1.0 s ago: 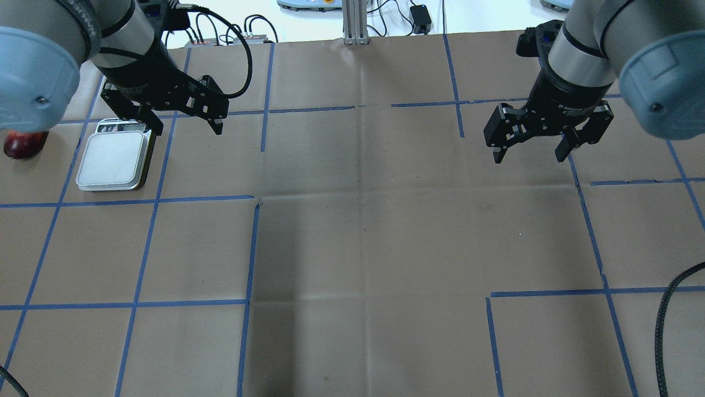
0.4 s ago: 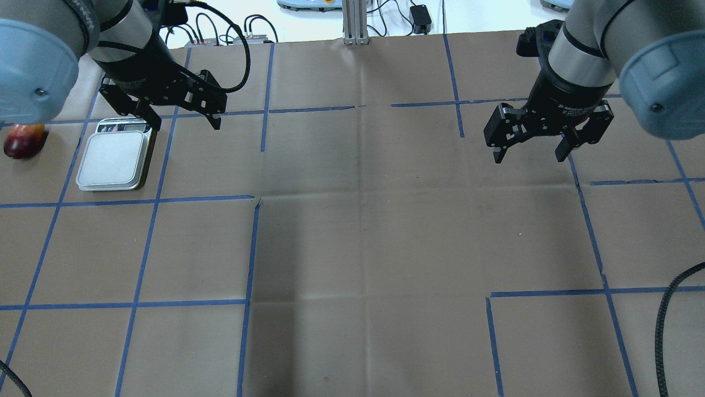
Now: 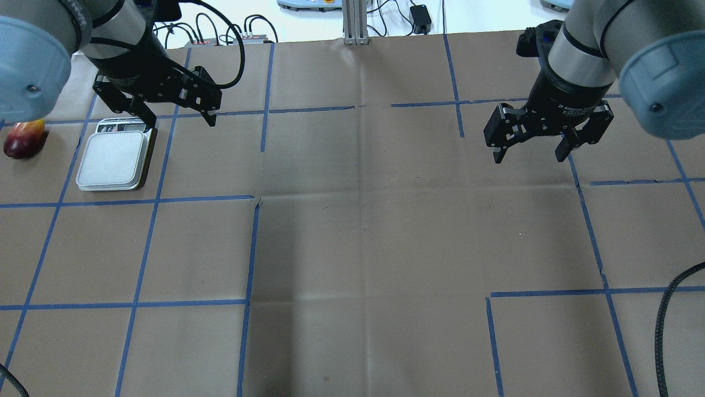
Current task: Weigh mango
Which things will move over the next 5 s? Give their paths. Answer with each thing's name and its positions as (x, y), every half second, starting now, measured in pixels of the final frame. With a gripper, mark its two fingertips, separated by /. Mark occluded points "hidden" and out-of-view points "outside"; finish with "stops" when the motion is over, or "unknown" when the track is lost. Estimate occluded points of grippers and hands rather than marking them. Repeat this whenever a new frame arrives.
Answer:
robot's left gripper: (158, 124)/(212, 122) (89, 103)/(141, 99) outside/(24, 99) outside outside outside/(20, 119) (10, 138)/(38, 134) (21, 145)/(45, 141) (9, 135)/(29, 132) outside/(14, 131) (6, 140)/(32, 134)

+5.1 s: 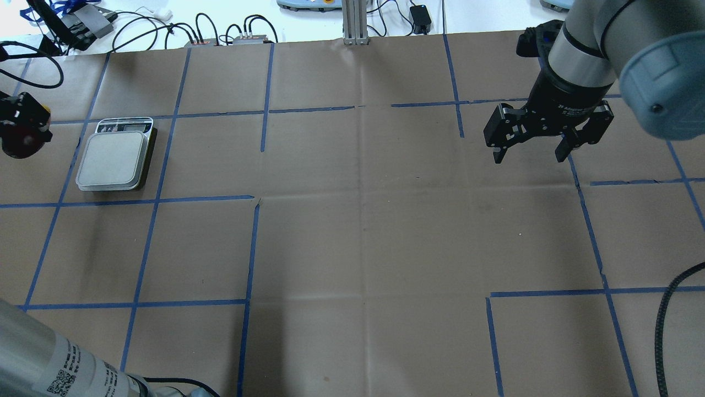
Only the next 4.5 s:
red-yellow mango: (26, 132) (81, 148) (98, 149) stops
robot's left gripper: (22, 144)/(48, 138) (75, 156)/(100, 152) (97, 156)/(121, 153) (80, 143)/(113, 140) (48, 124)/(92, 119) (77, 116)/(127, 105) (132, 122)/(185, 110) (169, 128)/(222, 116) (179, 140)/(232, 132) (171, 141)/(224, 138)

